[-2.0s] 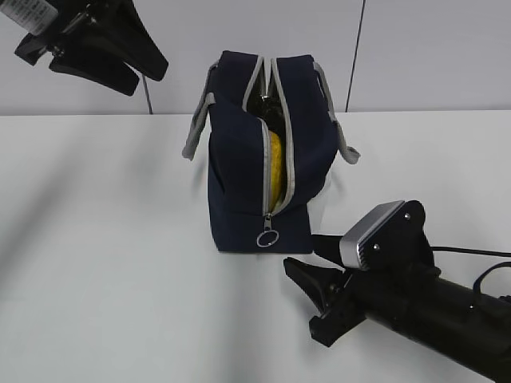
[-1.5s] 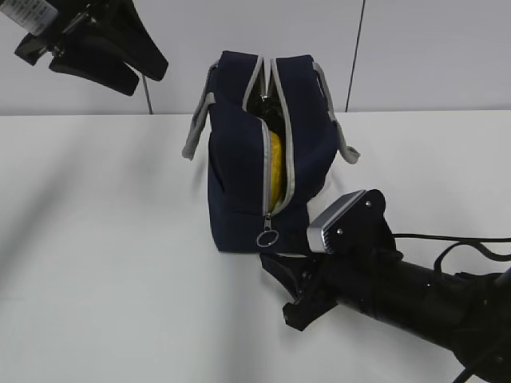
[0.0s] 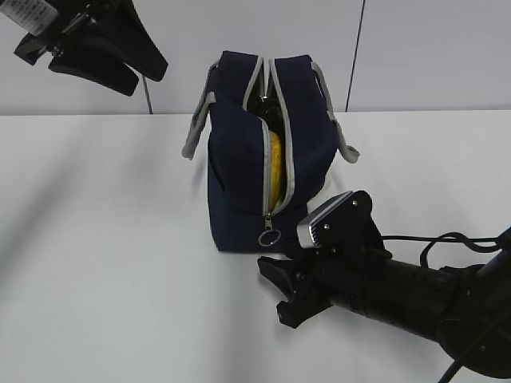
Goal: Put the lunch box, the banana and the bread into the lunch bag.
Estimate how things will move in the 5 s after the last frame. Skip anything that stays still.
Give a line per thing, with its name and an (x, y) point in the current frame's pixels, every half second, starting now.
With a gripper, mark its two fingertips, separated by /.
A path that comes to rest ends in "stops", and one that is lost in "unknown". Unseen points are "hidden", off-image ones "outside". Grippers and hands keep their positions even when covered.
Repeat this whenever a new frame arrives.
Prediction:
robot's right gripper: (261, 268)/(280, 250) (257, 260)/(276, 243) (250, 255)/(269, 238) (264, 245)/(269, 240) (268, 242)/(268, 242) (265, 239)/(265, 239) (260, 233)/(260, 233) (266, 220)/(266, 220) (247, 206)/(247, 206) (242, 165)/(242, 165) (244, 183)/(244, 183)

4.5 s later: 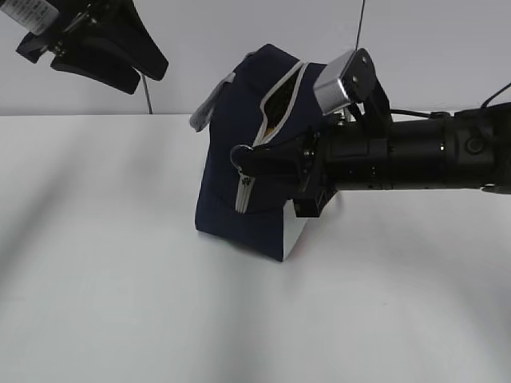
robot's left gripper: (140, 85)/(163, 73) (141, 82)/(163, 71) (146, 77)/(167, 65) (153, 63)/(173, 53) (182, 87)/(200, 78) (192, 100)/(209, 93) (195, 99)/(211, 93) (209, 114)/(223, 110) (214, 112)/(218, 111) (219, 117)/(220, 117) (221, 122)/(222, 122)
robot's right gripper: (242, 164)/(242, 164) (244, 183)/(244, 183) (245, 128)/(245, 128) (251, 88)/(251, 88) (262, 66)/(262, 66) (259, 57)/(259, 57) (253, 46)/(253, 46) (254, 45)/(254, 45) (254, 47)/(254, 47) (257, 34)/(257, 34) (269, 29)/(269, 29)

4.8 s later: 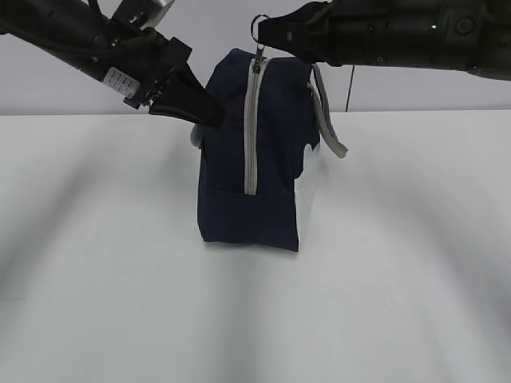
robot's left gripper: (221, 121)/(222, 121) (221, 124)/(221, 123) (221, 123)/(221, 122) (225, 125)/(225, 125) (225, 125)/(226, 124) (224, 128)/(224, 128) (222, 130)/(223, 130) (220, 131)/(220, 131) (213, 142)/(213, 142) (218, 146)/(218, 146) (217, 148)/(217, 148)
robot's right gripper: (264, 31)/(264, 31) (254, 33)/(254, 33) (251, 37)/(251, 37) (255, 24)/(255, 24) (263, 15)/(263, 15) (263, 20)/(263, 20) (259, 35)/(259, 35) (263, 57)/(263, 57) (268, 30)/(268, 30) (271, 31)/(271, 31) (281, 49)/(281, 49)

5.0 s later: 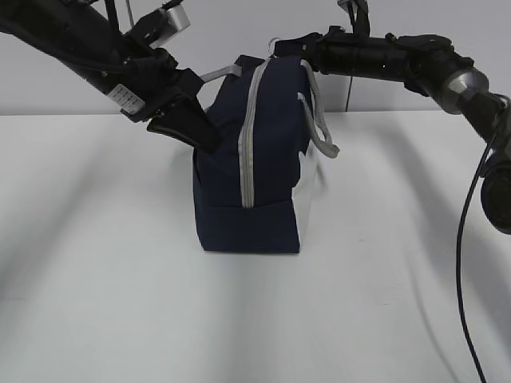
robot's left gripper: (217, 148)/(217, 148) (217, 124)/(220, 123) (218, 67)/(231, 59) (205, 42)/(221, 32) (222, 63)/(239, 54) (231, 61)/(236, 57) (237, 60)/(238, 60) (241, 50)/(241, 50) (240, 44)/(240, 44) (238, 45)/(239, 45) (241, 49)/(242, 49)
robot's right gripper: (281, 49)/(281, 49) (280, 52)/(280, 52) (275, 53)/(275, 53) (275, 53)/(275, 53) (275, 53)/(275, 53) (275, 53)/(275, 53) (275, 52)/(275, 52) (276, 38)/(276, 38) (274, 43)/(274, 43) (273, 53)/(273, 53) (255, 48)/(255, 48)

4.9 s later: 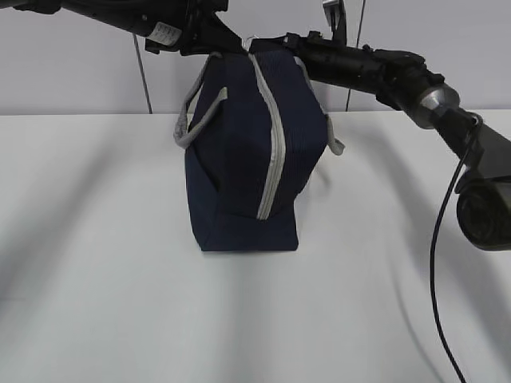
navy lunch bag: (251, 150) (247, 153) (245, 156) (244, 159) (242, 158) stops
robot's left gripper: (241, 47)/(242, 47) (242, 52)/(242, 52) (236, 56)/(237, 56) (232, 57)/(233, 57) (231, 57)/(231, 57) (226, 54)/(242, 47) (183, 35)/(204, 26) (146, 77)/(170, 72) (123, 58)/(150, 54) (44, 126)/(75, 124) outside
robot's right gripper: (258, 47)/(258, 47) (252, 51)/(252, 51) (242, 64)/(242, 64) (243, 74)/(243, 74) (250, 76)/(250, 77) (266, 68)/(279, 71) (264, 14)/(278, 17) (270, 15)/(284, 20) (290, 22)/(307, 27) (328, 56)/(351, 59) (379, 87)/(411, 82)

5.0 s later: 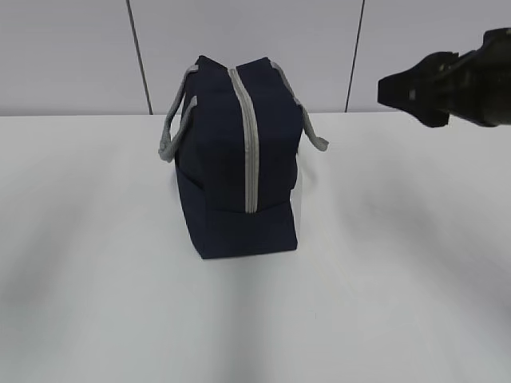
robot's right gripper: (377, 92)/(410, 85) (388, 160)/(422, 149) (420, 188)/(455, 174) (443, 216)/(479, 204) (460, 224)/(497, 218) (473, 213)/outside outside outside outside stops

